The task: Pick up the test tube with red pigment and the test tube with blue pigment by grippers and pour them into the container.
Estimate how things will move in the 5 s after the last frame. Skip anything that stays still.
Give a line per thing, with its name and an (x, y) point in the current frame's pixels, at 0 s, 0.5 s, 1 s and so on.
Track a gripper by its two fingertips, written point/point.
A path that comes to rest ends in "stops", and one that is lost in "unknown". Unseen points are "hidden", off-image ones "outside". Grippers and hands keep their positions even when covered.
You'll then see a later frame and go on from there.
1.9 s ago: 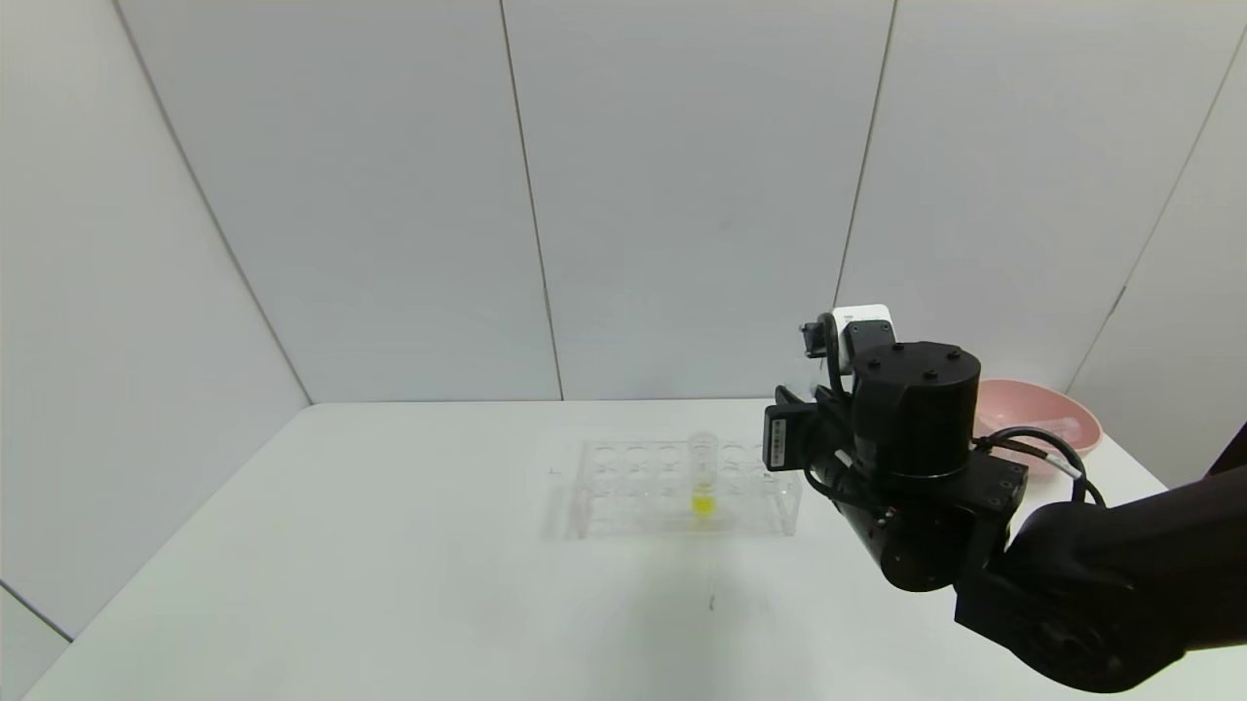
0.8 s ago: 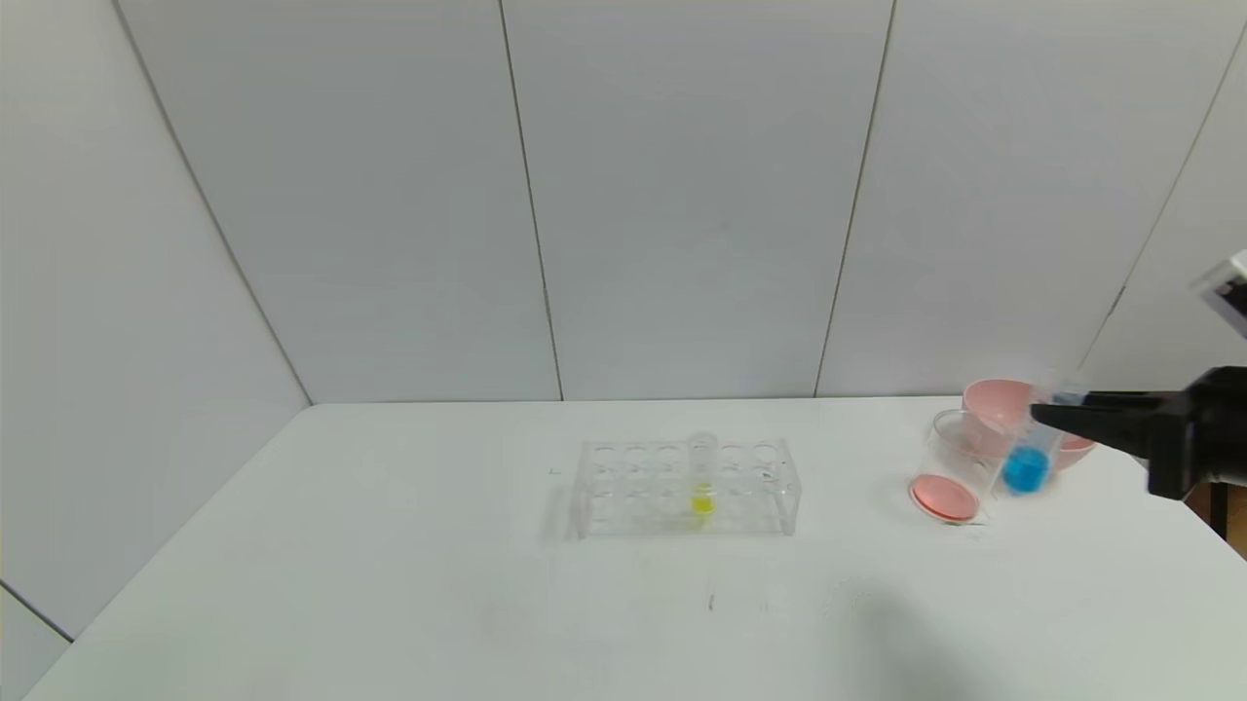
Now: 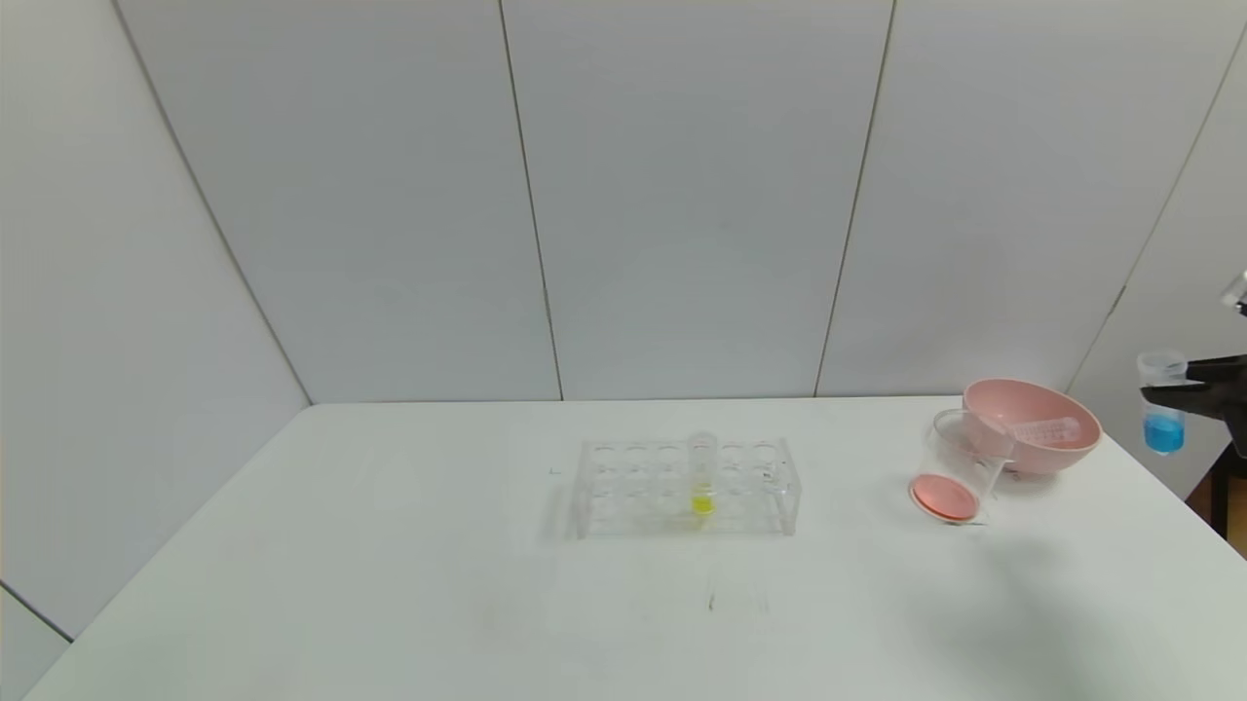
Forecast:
test tube with blue pigment: (1163, 401) (1097, 396) (1082, 387) (1070, 378) (1074, 387) (1080, 396) (1078, 402) (1054, 403) (1031, 406) (1015, 410) (1008, 415)
robot's right gripper: (1153, 392)/(1169, 376) (1082, 388)/(1094, 369) (1056, 373)/(1062, 352) (1038, 372)/(1042, 350) (1032, 391)/(1034, 368) (1039, 411)/(1040, 387) (1058, 419)/(1057, 395) (1051, 416)/(1050, 392) (1038, 413)/(1036, 390) (1029, 417)/(1026, 393) (1036, 426)/(1031, 403)

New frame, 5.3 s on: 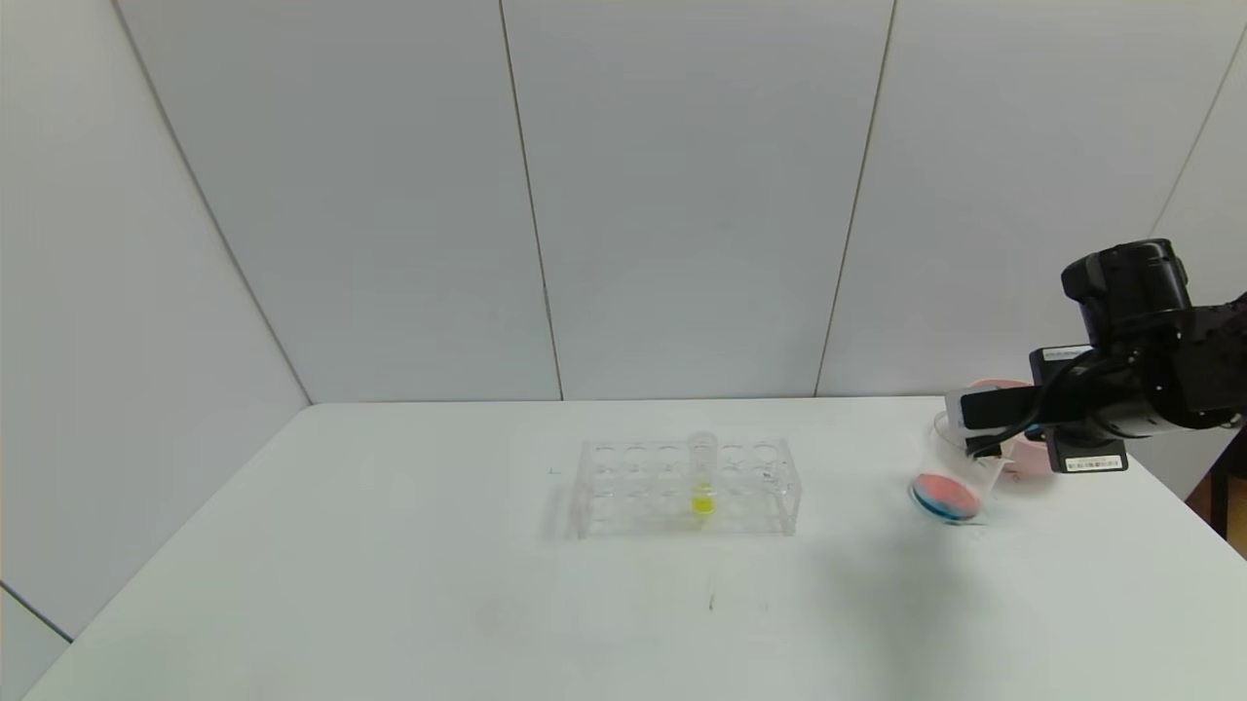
test tube with blue pigment: (1007, 417) (1005, 417) (1003, 418) (1001, 419) (1000, 417) (1000, 411) (1008, 412) (1018, 412) (1036, 399) (1054, 387) (1075, 373)
robot's right gripper: (1034, 429)/(1029, 405) (1035, 433)/(1029, 409) (1029, 436)/(1023, 412) (1033, 436)/(1027, 412) (1034, 435)/(1029, 411) (1036, 433)/(1031, 409) (1036, 421)/(1030, 397) (1035, 417)/(1028, 394) (1040, 417)/(1033, 393) (1013, 408)/(1008, 385) (1047, 364)/(1056, 342)

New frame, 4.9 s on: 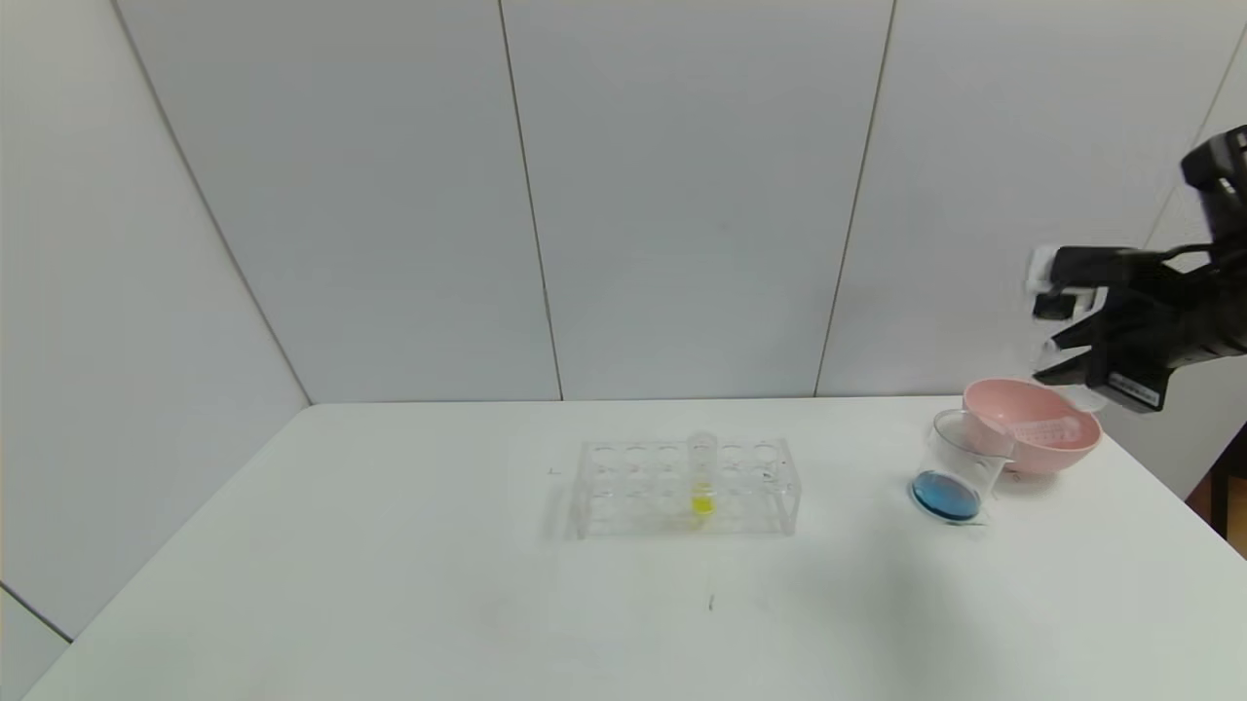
test tube with blue pigment: (1070, 376) (1108, 352) (1146, 329) (1156, 321) (1099, 323) (1048, 317) (1044, 335) (1035, 363) (1024, 404) (1017, 430) (1017, 430)
robot's right gripper: (1039, 376)/(1045, 354) (1117, 259)/(1141, 245) (1175, 281)/(1199, 283) (1167, 300)/(1191, 303) (1105, 303)/(1127, 306) (1050, 296)/(1070, 298) (1042, 306)/(1061, 308) (1048, 331)/(1067, 332) (1032, 333)/(1079, 335) (1034, 326)/(1100, 329) (984, 311)/(1054, 313)

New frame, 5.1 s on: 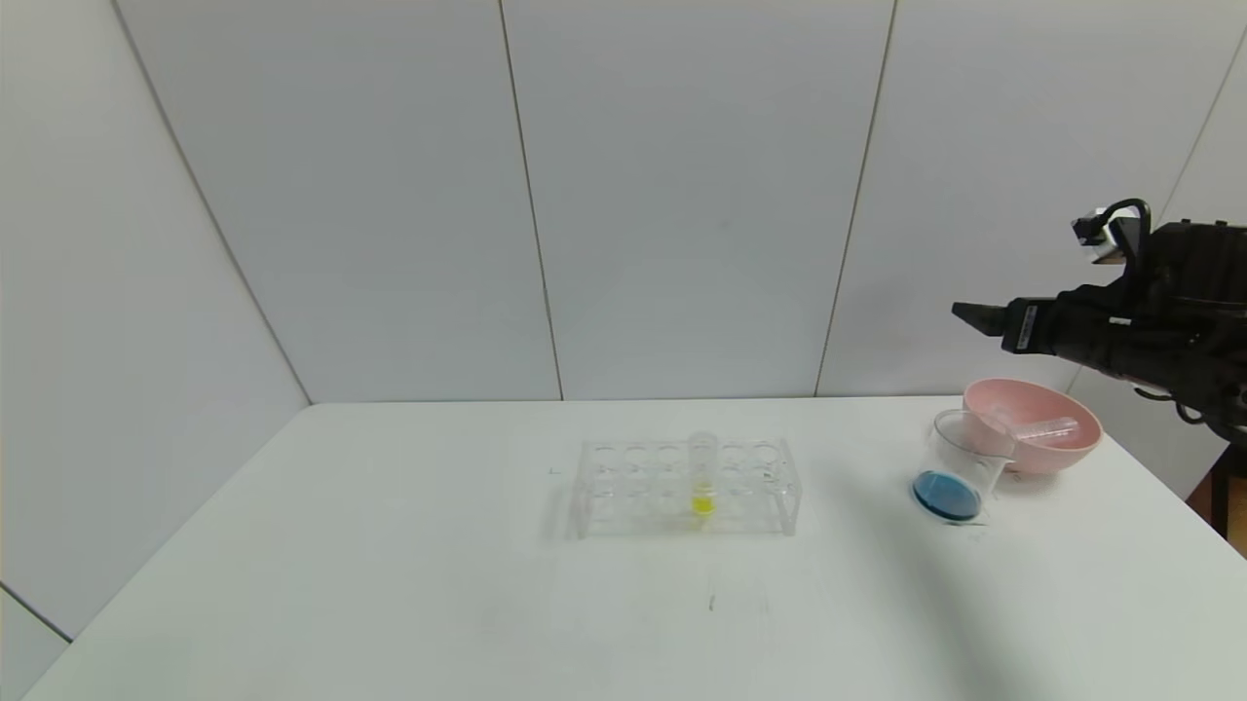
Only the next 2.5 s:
robot's right gripper: (963, 307)/(1034, 308) (990, 279)/(1074, 278) (1234, 251)/outside outside outside (1001, 631)/outside

